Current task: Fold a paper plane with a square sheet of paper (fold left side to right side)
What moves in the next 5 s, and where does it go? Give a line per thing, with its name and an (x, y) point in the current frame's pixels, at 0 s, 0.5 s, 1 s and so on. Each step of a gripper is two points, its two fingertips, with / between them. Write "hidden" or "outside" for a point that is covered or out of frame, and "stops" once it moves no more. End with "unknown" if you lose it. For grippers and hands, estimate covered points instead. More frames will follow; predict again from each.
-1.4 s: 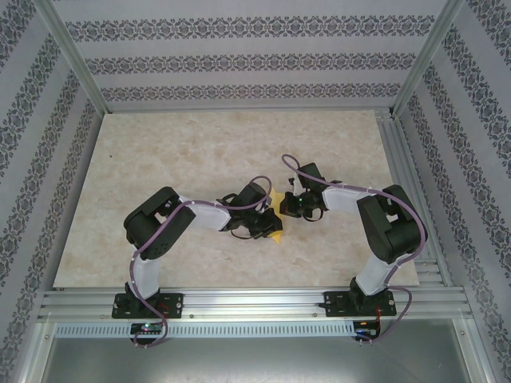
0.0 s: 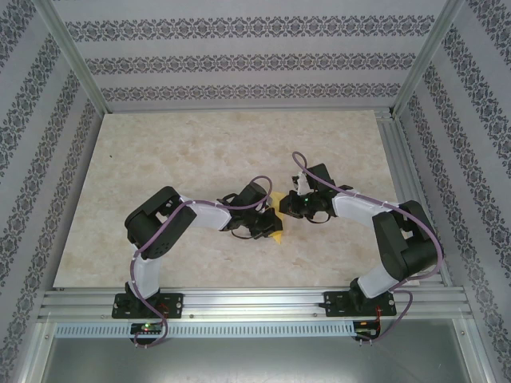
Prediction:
robot's left gripper: (281, 232)/(282, 231) (281, 232)/(282, 231) (281, 232)/(283, 231) (282, 233)/(284, 231) (287, 238)/(290, 237) (288, 241)/(291, 240) (288, 242)/(290, 241) (289, 241)/(292, 240) (277, 211)/(280, 210) (273, 205)/(274, 204) (272, 210)/(273, 209)

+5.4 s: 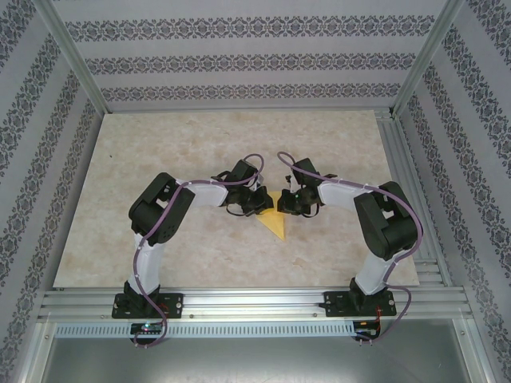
robot's left gripper: (271, 209)/(272, 209) (271, 209)/(272, 209) (271, 210)/(272, 209) (271, 209)/(273, 207) (272, 209)/(274, 208) (278, 223)/(279, 222) (279, 224)/(280, 224) (272, 208)/(274, 207) (270, 201)/(272, 200) (275, 209)/(277, 209) (278, 218)/(280, 217)
robot's right gripper: (279, 211)/(281, 211) (276, 223)/(278, 224) (278, 236)/(280, 236) stops

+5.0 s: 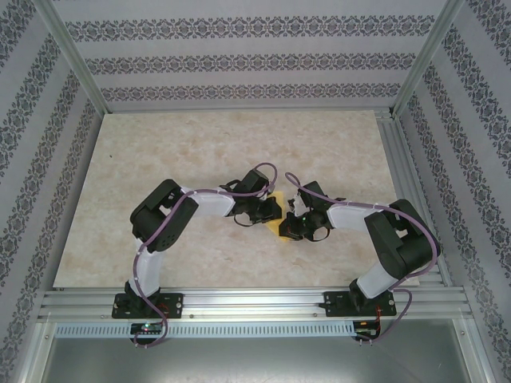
robot's left gripper: (278, 218)/(280, 217) (276, 211)/(278, 210) (269, 198)/(271, 197) (265, 189)/(267, 188) (251, 169)/(255, 167) (238, 160)/(244, 157) (271, 195)/(275, 194) (272, 207)/(276, 206) stops

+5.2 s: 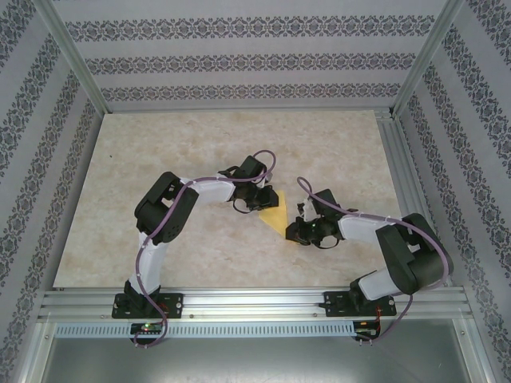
yellow folded paper: (274, 211) (275, 211) (275, 211) (275, 211) (275, 209) (274, 197) (271, 171) (264, 170) (265, 167) stops
robot's left gripper: (273, 206)/(276, 205) (274, 206)/(278, 205) (276, 184)/(285, 181) (256, 196)/(266, 191) (256, 196)/(266, 191) (246, 185)/(257, 177) (252, 162)/(259, 154) (263, 157)/(266, 151) (266, 151)/(267, 151) stops
robot's right gripper: (285, 240)/(287, 240) (294, 245)/(296, 246) (293, 223)/(299, 226) (287, 208)/(294, 211) (282, 204)/(285, 205) (283, 187)/(283, 187) (283, 164)/(283, 164) (276, 162)/(276, 162) (274, 159)/(275, 159) (285, 161)/(295, 168) (266, 187)/(273, 194)

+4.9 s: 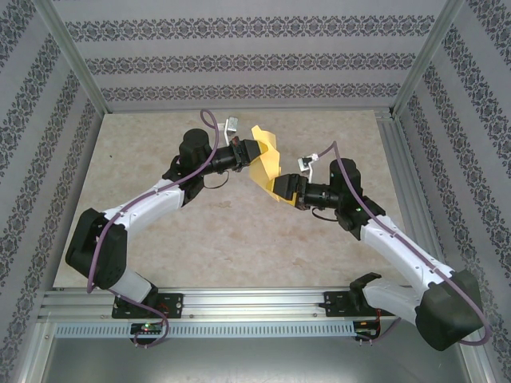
yellow folded paper: (265, 164) (266, 164) (267, 172) (268, 185) (269, 192) (267, 203) (266, 203) (268, 205) (269, 207) stops
robot's left gripper: (266, 149)/(266, 149) (267, 150)/(268, 150) (258, 151)/(262, 146) (189, 161)/(202, 151) (173, 173)/(190, 163) (175, 175)/(192, 165) (214, 191)/(227, 183) (254, 195)/(265, 189) (264, 196)/(265, 195) (267, 198)/(267, 198) (268, 198)/(268, 198)
robot's right gripper: (267, 187)/(276, 195) (268, 185)/(270, 188) (273, 191)/(273, 191) (282, 203)/(282, 203) (282, 202)/(282, 202) (255, 236)/(269, 217) (277, 199)/(300, 197) (292, 193)/(306, 199) (296, 197)/(307, 203) (287, 198)/(295, 203) (279, 197)/(284, 201)

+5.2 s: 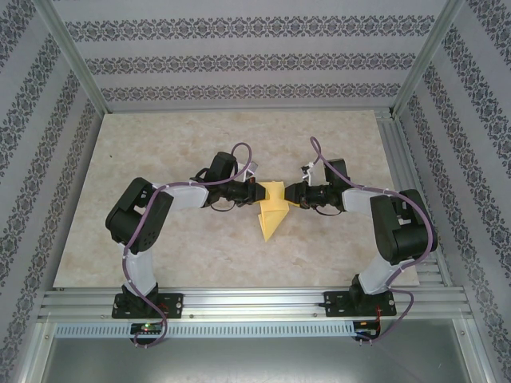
yellow folded paper: (273, 207) (269, 209) (264, 211) (261, 211) (257, 211) (254, 211) stops
robot's left gripper: (268, 198)/(268, 198) (260, 202)/(267, 199) (235, 191)/(247, 191) (251, 219)/(263, 223) (248, 228)/(262, 234) (244, 228)/(256, 234) (245, 229)/(252, 231) (240, 235)/(241, 235) (254, 225)/(254, 225) stops
robot's right gripper: (280, 197)/(283, 199) (282, 199)/(282, 199) (281, 206)/(281, 206) (270, 201)/(270, 201) (267, 204)/(267, 204) (263, 205)/(263, 205) (261, 204)/(265, 207) (272, 195)/(281, 200) (276, 204)/(288, 210) (265, 209)/(275, 213) (257, 211)/(266, 215)

